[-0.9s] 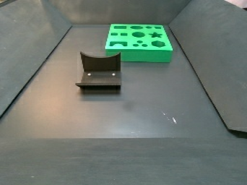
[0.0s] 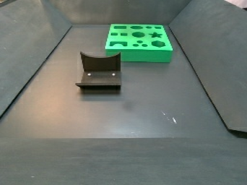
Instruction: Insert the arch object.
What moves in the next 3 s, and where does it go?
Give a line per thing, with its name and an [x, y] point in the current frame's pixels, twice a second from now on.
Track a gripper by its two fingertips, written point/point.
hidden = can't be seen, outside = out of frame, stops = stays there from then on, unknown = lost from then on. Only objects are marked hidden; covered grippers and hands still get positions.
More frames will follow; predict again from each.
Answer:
green arch peg: hidden [121, 4] [116, 14] [114, 23] [115, 28] [116, 29] [117, 30]
robot gripper: outside outside [115, 14]/[106, 11] [110, 24]/[105, 20] [109, 27]/[108, 23] [109, 29]/[109, 24] [109, 30]/[111, 25]

